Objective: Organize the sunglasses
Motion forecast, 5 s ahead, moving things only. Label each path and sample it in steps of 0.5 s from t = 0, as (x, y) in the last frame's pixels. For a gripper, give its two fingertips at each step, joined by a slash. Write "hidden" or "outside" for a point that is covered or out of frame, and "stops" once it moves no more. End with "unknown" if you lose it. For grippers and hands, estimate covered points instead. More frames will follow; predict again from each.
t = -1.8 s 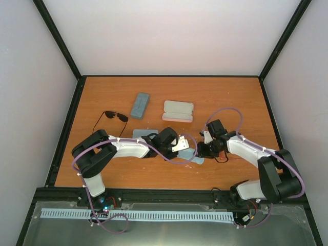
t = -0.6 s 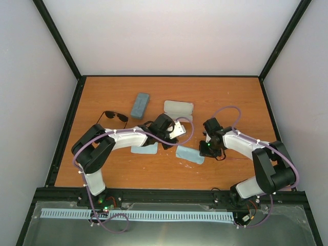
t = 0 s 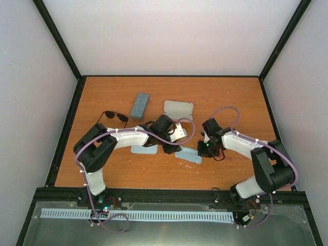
folded light blue cloth: (189, 155) (189, 155) (189, 155) (188, 151) (185, 138) (181, 124) (179, 117) (179, 114) (178, 110) stops
left gripper: (171, 153)/(181, 150) (173, 154)/(182, 151) (177, 150)/(180, 148) (176, 147)/(179, 145) (171, 137)/(174, 135) (168, 125)/(171, 122) (166, 119)/(170, 115) (166, 116)/(170, 112) (165, 110)/(169, 106) stops
right gripper: (199, 156)/(198, 152) (199, 156)/(198, 152) (199, 155)/(198, 153) (198, 151)/(197, 148) (194, 138)/(193, 135) (190, 125)/(189, 122) (188, 117)/(187, 115) (187, 114)/(186, 111) (187, 109)/(186, 107) stops

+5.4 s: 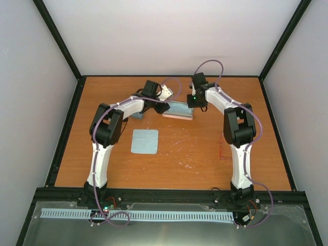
red translucent sunglasses: (230, 146) (230, 146) (230, 146) (230, 146) (220, 142) (209, 134) (209, 134) (209, 134) (210, 134) (207, 135) (206, 134)
left gripper: (163, 112)/(170, 107) (160, 110)/(168, 103) (148, 106)/(156, 97) (146, 109)/(152, 100) (145, 110)/(152, 101) (144, 111)/(151, 102) (141, 112)/(148, 103) (140, 111)/(147, 103) (140, 112)/(147, 103) (139, 112)/(147, 104) (142, 105)/(150, 96)
right gripper: (189, 108)/(187, 103) (200, 112)/(199, 106) (228, 141)/(218, 134) (226, 152)/(216, 146) (215, 141)/(209, 136) (210, 127)/(204, 122) (213, 123)/(207, 116) (216, 131)/(207, 129) (209, 132)/(202, 131) (208, 131)/(204, 130) (208, 130)/(205, 128)

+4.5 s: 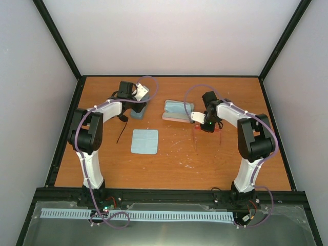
red translucent sunglasses: (207, 135) (206, 134) (194, 125) (185, 118) (182, 113) (182, 111) (181, 106) (183, 93) (179, 94) (176, 100) (175, 105)
left gripper: (139, 112)/(147, 104) (142, 104)/(150, 96) (156, 96)/(161, 91) (175, 95)/(174, 90) (189, 97)/(185, 91) (187, 96)/(183, 90) (171, 93)/(174, 89) (157, 100)/(154, 96) (167, 109)/(164, 104) (174, 111)/(173, 107) (174, 113)/(173, 109)
right gripper: (208, 131)/(204, 130) (208, 130)/(205, 128) (198, 121)/(196, 119) (189, 114)/(188, 112) (184, 108)/(184, 106) (183, 106)/(182, 104) (183, 103)/(183, 101) (187, 89)/(186, 88) (182, 90)/(181, 88) (176, 97)/(176, 95) (175, 101)/(174, 99)

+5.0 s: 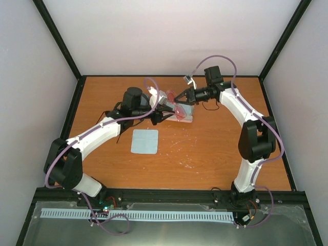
red translucent sunglasses: (175, 105) (171, 93) (170, 94) (170, 100) (175, 104) (181, 99) (186, 103) (188, 100) (188, 101) (184, 105) (185, 106)
left gripper: (174, 113)/(173, 109) (171, 118)/(169, 114) (172, 115)/(169, 110) (174, 108)/(171, 104) (174, 104)/(171, 100) (167, 124)/(172, 121) (170, 127)/(175, 124) (170, 127)/(174, 124) (163, 114)/(169, 107) (160, 112)/(166, 103) (159, 110)/(166, 101)
right gripper: (175, 101)/(174, 99) (172, 89)/(172, 87) (171, 90)/(171, 88) (171, 97)/(170, 95) (175, 101)/(175, 99) (181, 96)/(180, 94) (186, 100)/(185, 98) (187, 97)/(186, 95) (187, 98)/(186, 96) (183, 102)/(182, 100) (183, 105)/(182, 104)

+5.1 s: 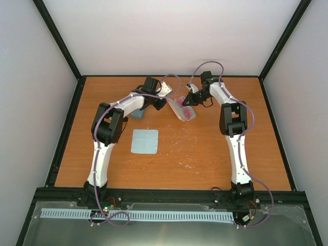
pink glasses case: (182, 109) (182, 108) (183, 108) (183, 108) (185, 108) (185, 108) (183, 107) (183, 107) (184, 107) (185, 107) (200, 107)
left gripper: (159, 110)/(167, 101) (160, 108)/(168, 99) (160, 108)/(168, 99) (160, 111)/(167, 102) (168, 115)/(175, 107) (174, 115)/(182, 108) (175, 113)/(184, 107) (158, 103)/(167, 96) (127, 93)/(134, 85) (126, 99)/(132, 93) (127, 103)/(132, 97)
right gripper: (183, 106)/(182, 104) (186, 107)/(183, 104) (189, 105)/(186, 103) (195, 101)/(193, 99) (195, 107)/(192, 106) (193, 111)/(191, 108) (194, 112)/(191, 110) (185, 109)/(181, 106) (164, 108)/(160, 105) (173, 108)/(170, 105) (190, 108)/(186, 105)

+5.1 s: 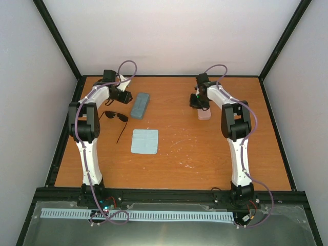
pink glasses case: (203, 107) (211, 108) stops
blue-grey glasses case: (140, 106) (146, 107) (158, 110) (167, 113) (168, 114) (168, 114) (168, 115) (168, 115) (169, 115) (180, 109) (191, 102)
left gripper: (127, 104)/(132, 98) (134, 109)/(139, 104) (147, 112)/(153, 106) (156, 113)/(162, 108) (156, 115)/(162, 111) (164, 114)/(170, 108) (170, 123)/(177, 114) (167, 126)/(174, 118) (167, 127)/(174, 119) (175, 121)/(181, 116) (184, 115)/(188, 112)
right gripper: (193, 108)/(190, 105) (195, 105)/(191, 102) (189, 107)/(185, 104) (185, 110)/(181, 108) (188, 113)/(184, 111) (198, 107)/(195, 104) (197, 110)/(194, 108) (198, 111)/(195, 108) (198, 113)/(195, 110) (205, 109)/(203, 107) (209, 107)/(208, 105)

